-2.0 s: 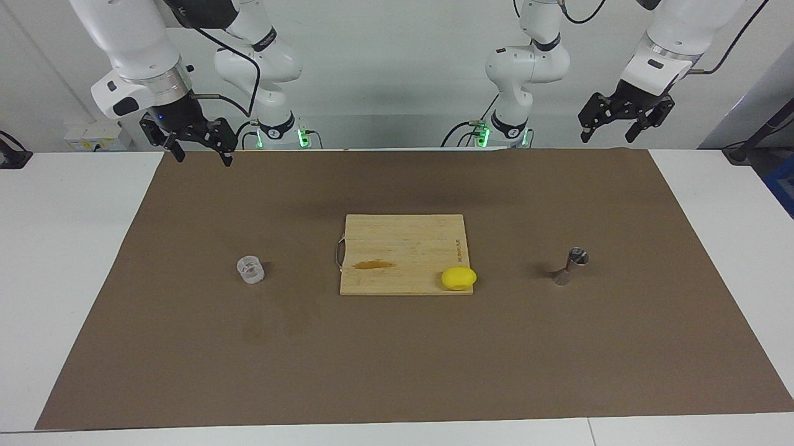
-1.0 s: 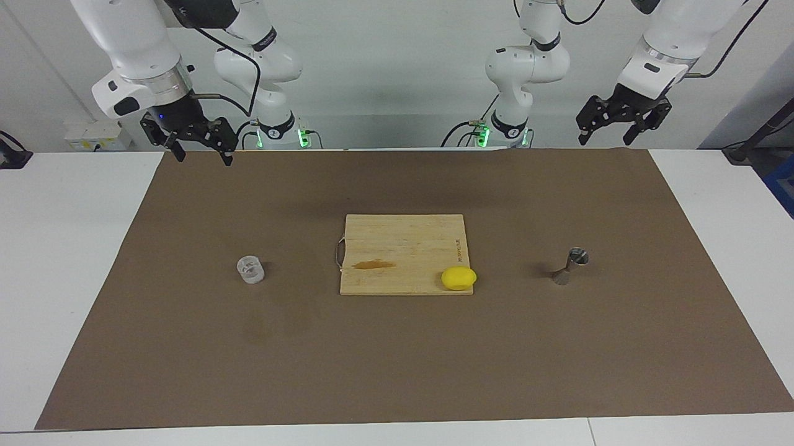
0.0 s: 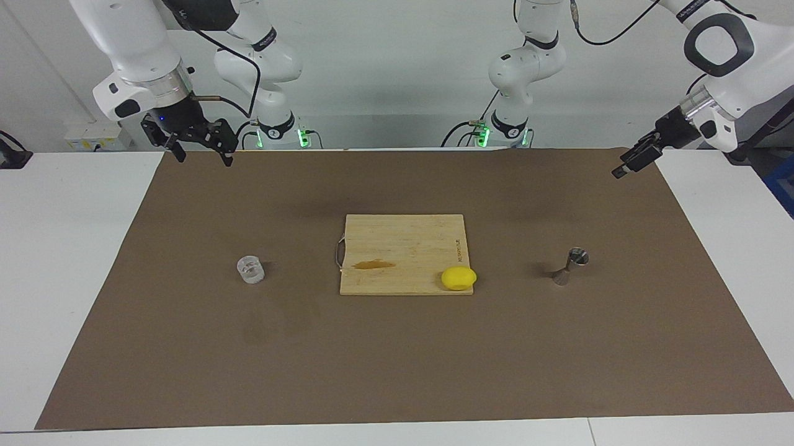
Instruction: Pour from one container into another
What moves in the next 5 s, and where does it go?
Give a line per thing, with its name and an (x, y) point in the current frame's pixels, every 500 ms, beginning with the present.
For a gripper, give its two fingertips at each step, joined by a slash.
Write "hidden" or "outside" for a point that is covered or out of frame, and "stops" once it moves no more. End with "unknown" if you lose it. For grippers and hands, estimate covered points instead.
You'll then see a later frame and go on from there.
robot's left gripper: (617, 175)/(624, 161) (613, 216)/(592, 193) (621, 228)/(588, 207) (606, 243)/(572, 225) (600, 251)/(566, 234) (595, 258)/(560, 242) (600, 263)/(564, 248) (598, 265)/(565, 252) (594, 266)/(567, 255) (590, 266)/(570, 258) (586, 269)/(565, 261)

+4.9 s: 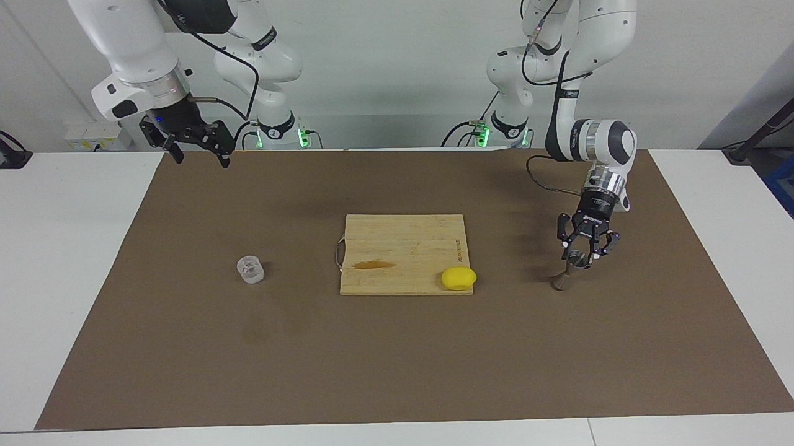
metal jigger: (568, 271) (519, 262) (457, 248) (409, 233) (395, 234) (391, 233) (387, 231) (382, 236) stops
robot's left gripper: (588, 268)/(568, 260) (548, 265)/(528, 253) (474, 247)/(455, 234) (419, 234)/(404, 220) (404, 237)/(390, 221) (401, 234)/(388, 218) (399, 227)/(388, 210) (386, 238)/(377, 222) (382, 244)/(373, 229) (380, 245)/(371, 230) (389, 251)/(372, 224)
robot's right gripper: (182, 160)/(225, 164) (182, 160)/(225, 165) (182, 160)/(224, 166) (198, 156)/(223, 177) (212, 171)/(216, 201) (221, 209)/(219, 242) (227, 239)/(224, 271) (235, 256)/(234, 286) (248, 257)/(246, 286) (254, 256)/(253, 286) (256, 263)/(256, 278)

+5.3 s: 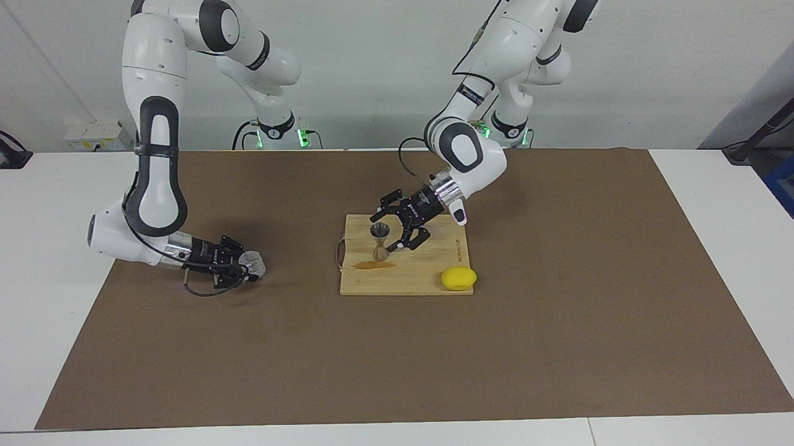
small clear glass: (252, 264) (269, 257) (310, 245) (337, 240) (352, 236) (355, 236) (356, 238) (357, 237) stops
robot's left gripper: (388, 251)/(371, 224) (390, 245)/(372, 217) (449, 241)/(422, 216) (480, 244)/(468, 223) (516, 247)/(529, 232) (552, 205)/(586, 199) (572, 165)/(614, 164) (588, 157)/(630, 156) stops
robot's right gripper: (257, 263)/(257, 278) (275, 256)/(276, 272) (311, 245)/(313, 262) (335, 240)/(338, 257) (346, 237)/(351, 253) (353, 236)/(360, 251) (351, 237)/(360, 251) (350, 237)/(360, 251) (355, 235)/(366, 248) stops

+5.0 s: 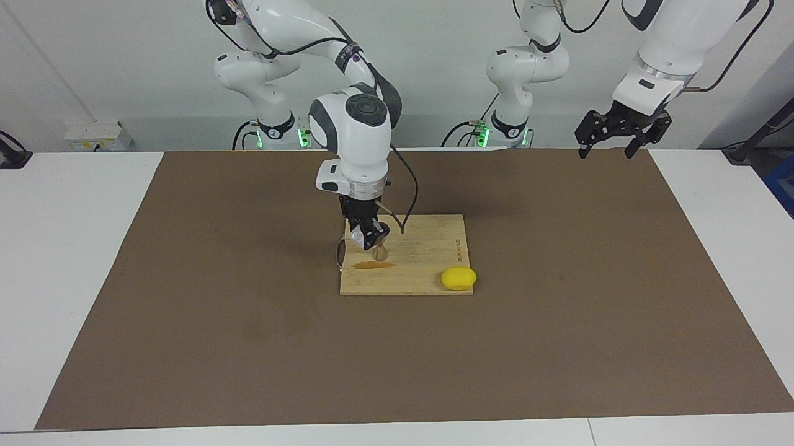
small clear glass: (362, 233) (361, 233) (360, 233) (363, 233) (353, 239) (324, 246) (277, 258) (261, 264) stops
robot's right gripper: (355, 235)/(367, 248) (354, 235)/(366, 248) (354, 235)/(366, 248) (358, 234)/(369, 247) (350, 237)/(358, 252) (321, 246)/(323, 263) (277, 256)/(275, 273) (266, 262)/(265, 278) (264, 262)/(263, 281) (246, 255)/(246, 284) (219, 250)/(232, 271)

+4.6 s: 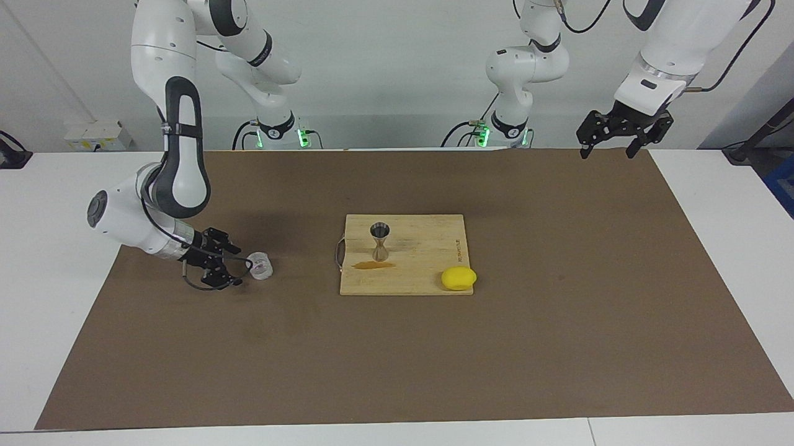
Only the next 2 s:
robot's right gripper: (238, 254)/(240, 282) (220, 248)/(237, 266) (234, 238)/(269, 242) (188, 181)/(232, 185) (178, 173)/(222, 179)

